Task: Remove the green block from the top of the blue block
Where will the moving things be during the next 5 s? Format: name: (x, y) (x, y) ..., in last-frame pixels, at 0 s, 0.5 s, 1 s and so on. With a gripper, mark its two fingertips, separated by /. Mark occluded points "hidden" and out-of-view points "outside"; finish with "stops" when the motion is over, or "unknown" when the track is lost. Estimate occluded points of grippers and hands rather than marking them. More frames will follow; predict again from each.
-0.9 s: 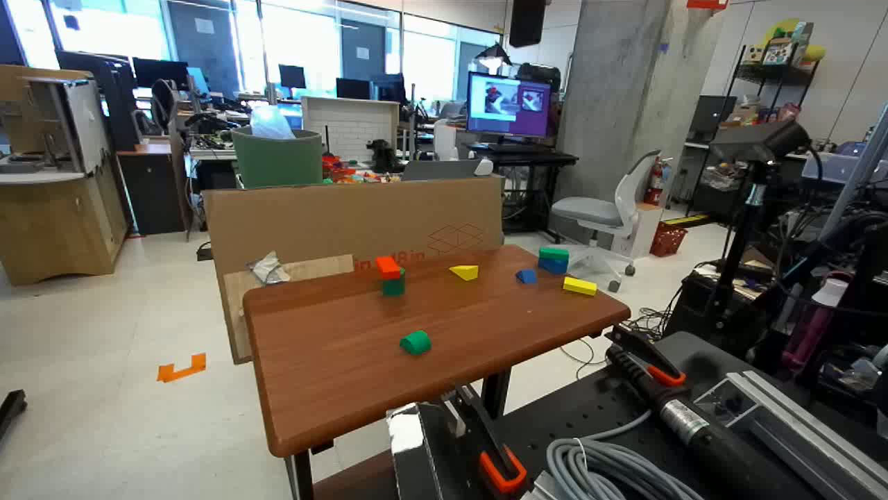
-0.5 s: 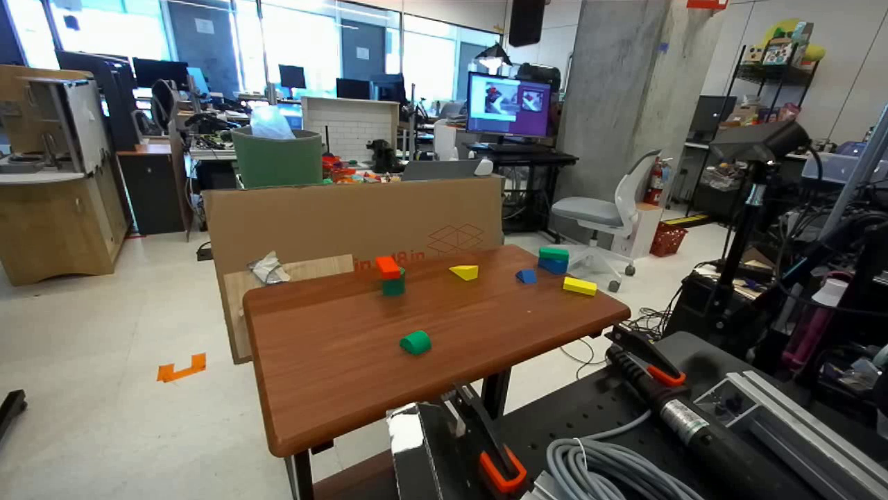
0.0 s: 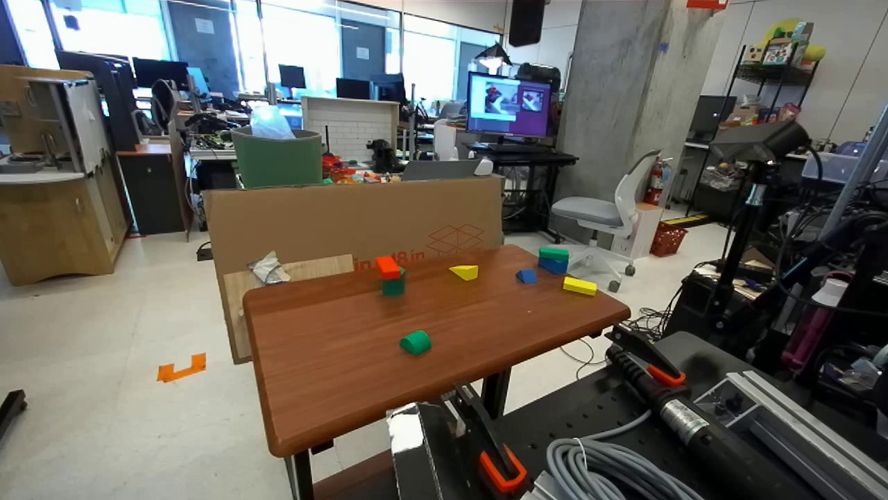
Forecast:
gripper: (525, 41)/outside (525, 48)/(445, 1) (527, 49)/(472, 18) (543, 79)/(505, 64) (552, 111)/(534, 107) (563, 147)/(554, 154) (563, 177)/(553, 187) (561, 201)/(553, 213) (562, 224)/(557, 238) (564, 238)/(561, 252) (560, 249)/(559, 258)

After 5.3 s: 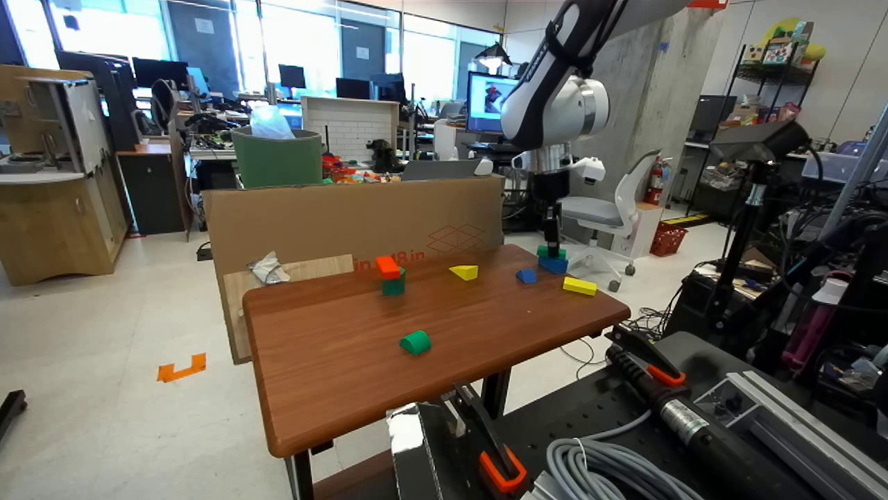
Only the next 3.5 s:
green rectangular block: (552, 253) (525, 244) (509, 249) (514, 274) (522, 291) (526, 295) (529, 299) (531, 301)
gripper: (555, 251)/(555, 256) (530, 237)/(529, 242) (509, 246)/(509, 252) (517, 271)/(519, 278) (529, 292)/(532, 300) (531, 282)/(537, 300) (510, 230)/(498, 245) (510, 129)/(481, 123)

